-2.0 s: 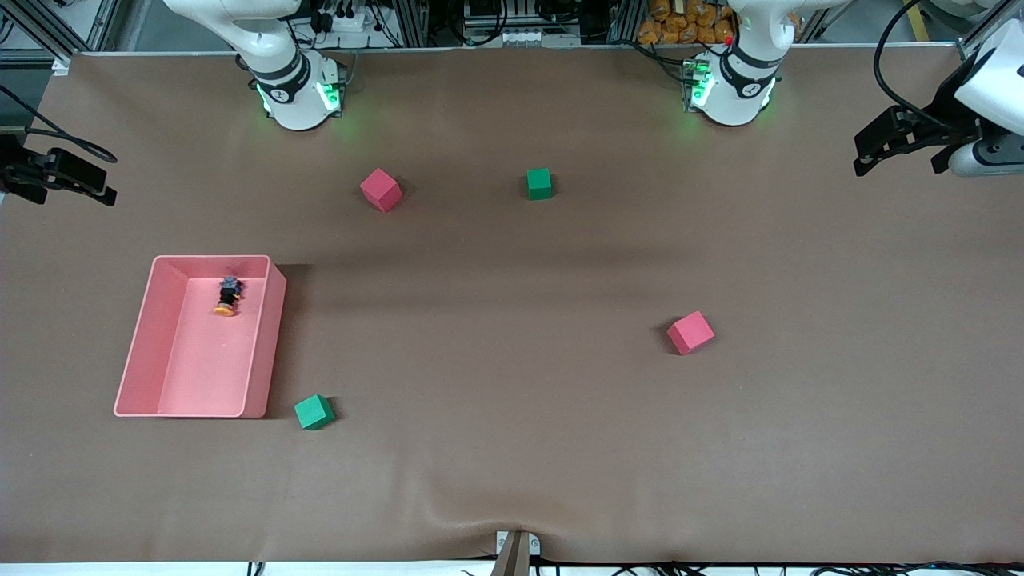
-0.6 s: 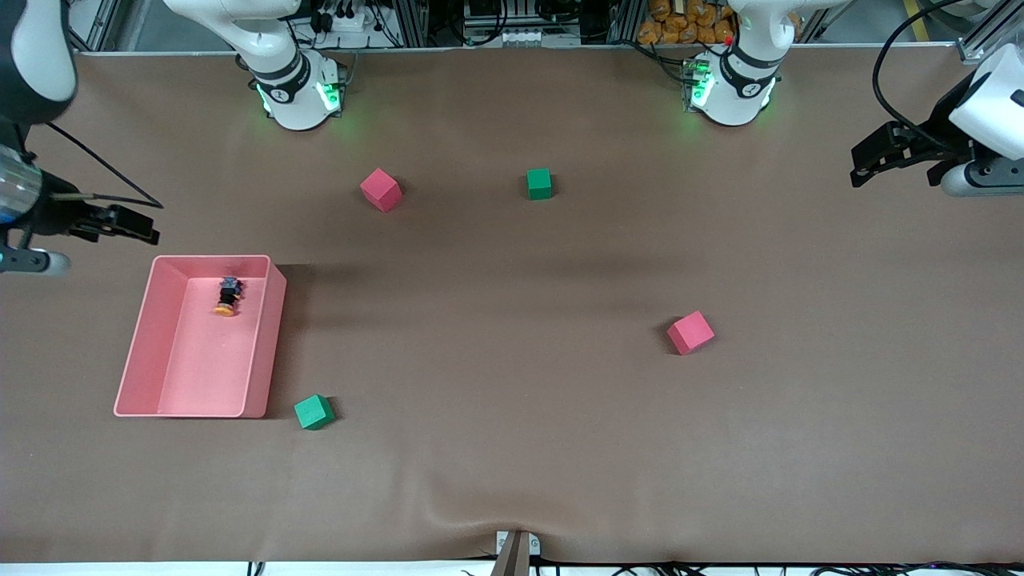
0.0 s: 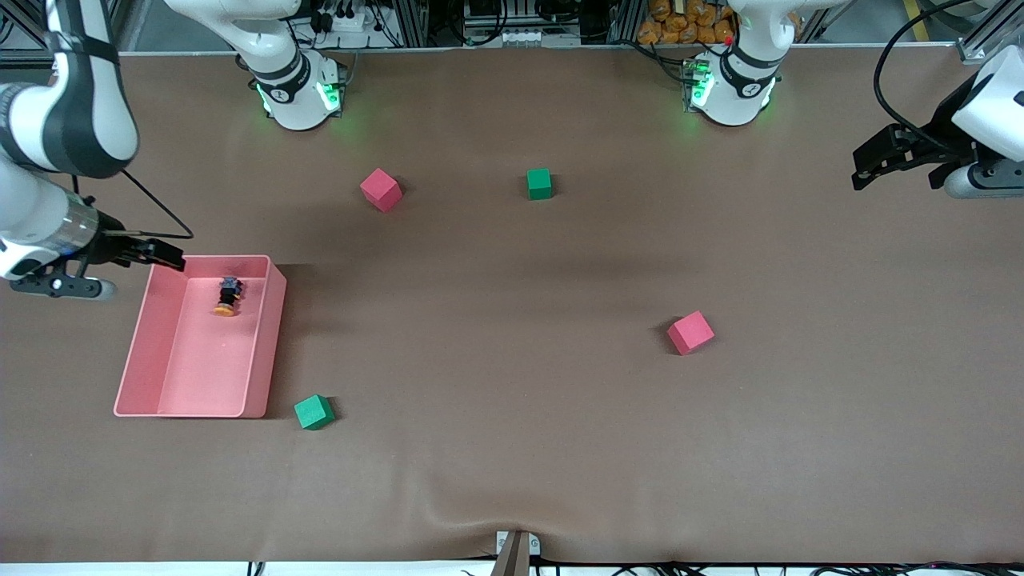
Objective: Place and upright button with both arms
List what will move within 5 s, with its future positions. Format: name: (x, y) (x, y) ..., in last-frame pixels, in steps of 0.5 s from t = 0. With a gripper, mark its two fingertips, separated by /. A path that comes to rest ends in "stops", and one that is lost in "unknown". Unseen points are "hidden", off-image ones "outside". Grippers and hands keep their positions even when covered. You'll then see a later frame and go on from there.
black push button with orange cap: (227, 296) (227, 296) (227, 296) (227, 296) (227, 296) (227, 296) (227, 296) (227, 296) (226, 298) (230, 309) (247, 331)
robot's left gripper: (858, 184)/(928, 182) (867, 185)/(937, 182) (885, 181)/(957, 179) (879, 181)/(950, 180) (876, 186)/(948, 185) (876, 187)/(947, 187) (876, 187)/(948, 187) (878, 185)/(950, 185) (874, 186)/(946, 184) (845, 185)/(915, 183) (802, 190)/(871, 193)
robot's right gripper: (130, 262)/(180, 265) (166, 279)/(210, 283) (195, 296)/(235, 298) (206, 302)/(245, 303) (208, 302)/(247, 304) (202, 297)/(242, 299) (205, 289)/(244, 291) (213, 287)/(242, 289) (221, 287)/(238, 287) (207, 301)/(225, 301) (167, 324)/(187, 319)

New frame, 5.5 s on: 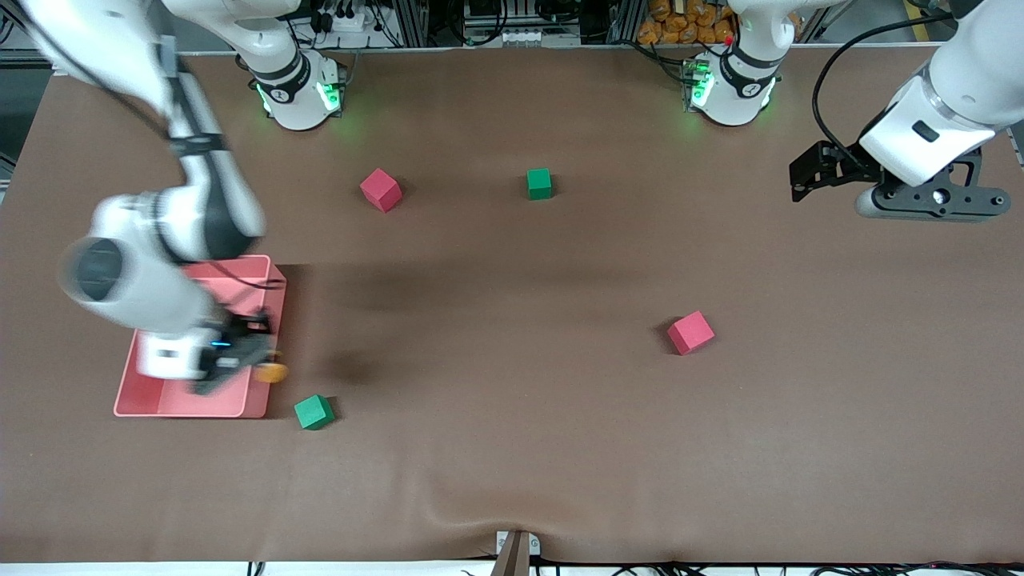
black push button with orange cap: (264, 355) (427, 346) (508, 333) (546, 323) (555, 323) (557, 323) (557, 323) (557, 323) (557, 323) hidden hidden
robot's left gripper: (797, 197)/(865, 200) (812, 204)/(879, 205) (816, 206)/(883, 206) (815, 206)/(882, 207) (791, 215)/(856, 218) (730, 223)/(793, 228) (694, 247)/(752, 256) (617, 272)/(671, 273) (550, 290)/(597, 293) (536, 309)/(580, 315) (536, 304)/(577, 315)
robot's right gripper: (255, 361)/(273, 347) (431, 346)/(449, 337) (497, 327)/(516, 325) (537, 314)/(556, 313) (542, 310)/(570, 309) (520, 323)/(567, 320) (389, 351)/(443, 340) (219, 314)/(278, 302) (82, 229)/(147, 223) (33, 188)/(98, 188) (37, 186)/(99, 190)

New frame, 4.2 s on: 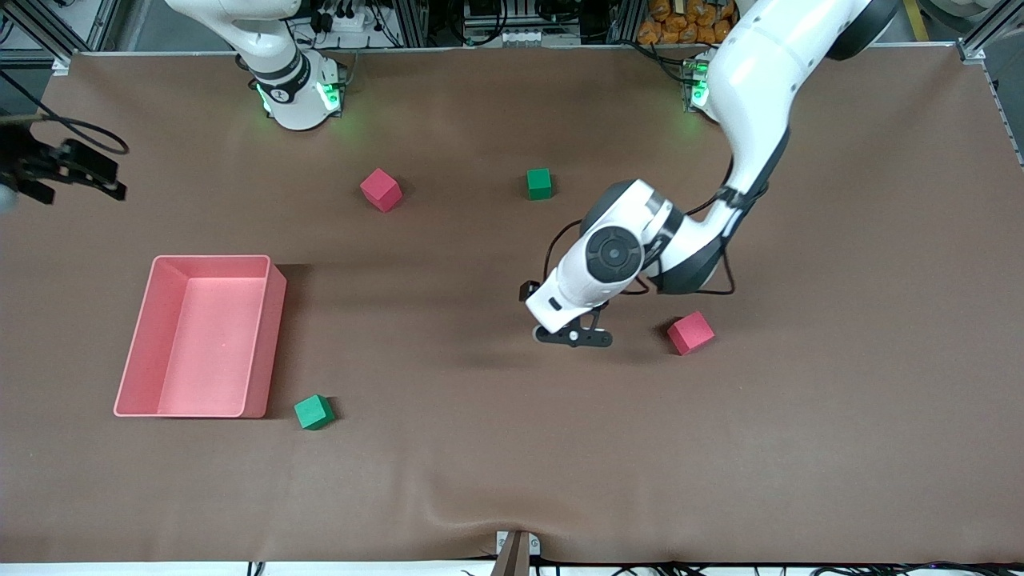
black push button with orange cap: hidden hidden hidden hidden hidden hidden (529, 317) (520, 313) (513, 310) stops
robot's left gripper: (533, 301)/(578, 305) (541, 310)/(583, 320) (537, 303)/(578, 315) (539, 305)/(575, 316) (545, 308)/(562, 312) (538, 312)/(556, 315) (514, 307)/(533, 305) (493, 308)/(511, 303) (510, 319)/(528, 313) (515, 320)/(532, 313) (504, 321)/(521, 316)
robot's right gripper: (56, 198)/(121, 194) (37, 185)/(99, 189) (44, 187)/(108, 189) (42, 183)/(105, 186) (31, 196)/(96, 199) (43, 204)/(107, 206) stops

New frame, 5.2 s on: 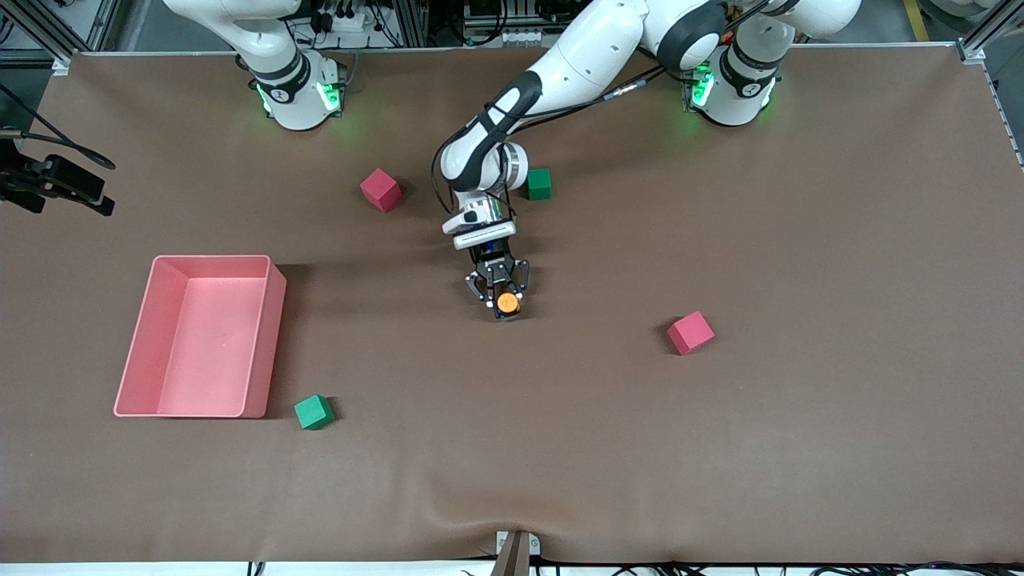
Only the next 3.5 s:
robot's left gripper: (500, 318)/(518, 313) (501, 317)/(518, 312) (477, 300)/(517, 287) (445, 234)/(491, 217) (554, 257)/(605, 227) (762, 298)/(821, 274) (854, 243)/(919, 230) (875, 189)/(941, 179)

